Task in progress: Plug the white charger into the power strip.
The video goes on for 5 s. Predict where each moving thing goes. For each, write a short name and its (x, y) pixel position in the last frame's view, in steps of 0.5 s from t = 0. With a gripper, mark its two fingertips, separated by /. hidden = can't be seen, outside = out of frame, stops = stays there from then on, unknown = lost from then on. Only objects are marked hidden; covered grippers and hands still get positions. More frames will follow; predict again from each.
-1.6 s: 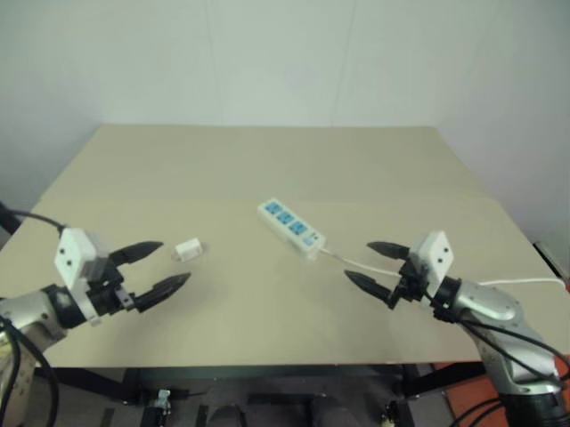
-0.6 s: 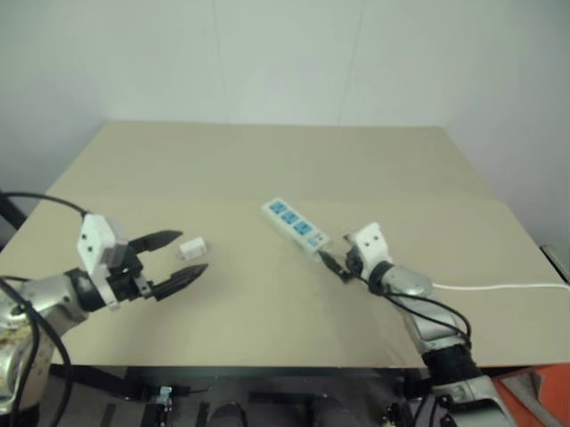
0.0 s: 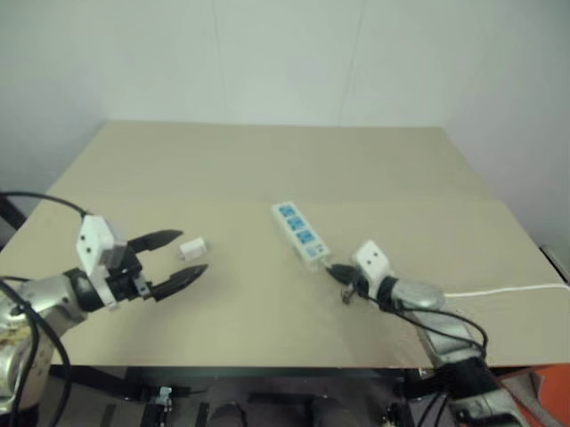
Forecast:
white power strip with blue sockets: (301, 235) (293, 249) (284, 262) (276, 263) (270, 269) (262, 286) stops
white charger: (192, 248) (192, 248) (192, 248) (187, 250) (184, 250) (179, 252) (176, 254) (176, 254) hidden hidden hidden
left gripper: (208, 264)/(183, 232) (210, 266)/(186, 233) (212, 267)/(188, 234) (213, 264)/(190, 230) (212, 254)/(193, 219) (196, 241)/(185, 209) (186, 259)/(167, 237) (182, 262)/(162, 241) (199, 260)/(174, 241) (230, 238)/(211, 220) (261, 215)/(248, 200)
right gripper: (325, 269)/(330, 264) (306, 276)/(320, 262) (288, 283)/(310, 261) (281, 284)/(304, 262) (280, 290)/(298, 264) (283, 306)/(290, 271) stops

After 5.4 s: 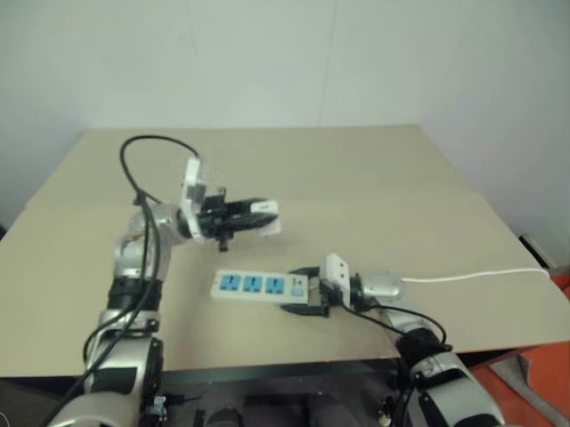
white power strip with blue sockets: (259, 287) (260, 290) (258, 294) (258, 294) (258, 294) (258, 294) (258, 294) (258, 294) (260, 296) (264, 297) (265, 297)
white charger: (266, 218) (274, 263) (275, 264) (273, 275) (274, 284) (276, 287) (273, 288) (273, 290) (275, 288) (280, 289) (281, 289)
left gripper: (279, 216)/(269, 200) (285, 266)/(281, 248) (286, 267)/(283, 250) (284, 279)/(281, 261) (285, 288)/(282, 271) (286, 291)/(284, 275) (285, 294)/(281, 277) (275, 300)/(274, 272) (262, 242)/(258, 206) (253, 231)/(250, 194) (265, 274)/(266, 236)
right gripper: (279, 307)/(287, 272) (279, 309)/(287, 275) (279, 310)/(286, 276) (280, 310)/(287, 276) (280, 310)/(287, 276) (280, 311)/(287, 276) (280, 311)/(287, 277) (280, 312)/(287, 277) (281, 316)/(287, 278) (286, 320)/(293, 278) (286, 319)/(294, 278)

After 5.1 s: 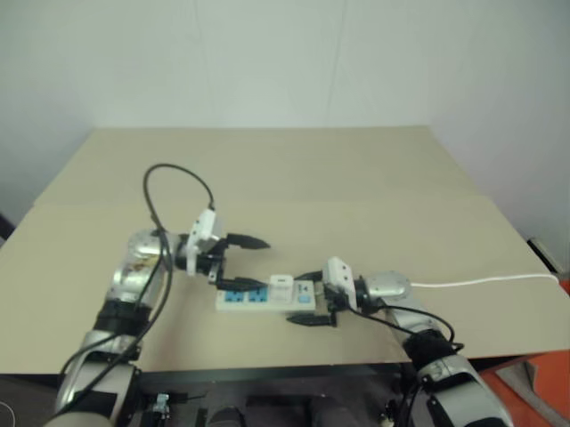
left gripper: (268, 285)/(271, 246) (284, 295)/(284, 257) (286, 300)/(286, 268) (289, 302)/(288, 278) (290, 302)/(288, 284) (290, 302)/(287, 284) (289, 302)/(287, 284) (288, 305)/(287, 284) (277, 308)/(280, 269) (246, 270)/(249, 230) (221, 271)/(221, 233)
right gripper: (286, 318)/(294, 278) (284, 316)/(292, 279) (283, 316)/(292, 280) (283, 316)/(291, 280) (282, 317)/(290, 280) (282, 317)/(290, 281) (281, 318)/(289, 281) (281, 318)/(289, 282) (281, 318)/(288, 282) (288, 316)/(295, 280) (331, 308)/(339, 271)

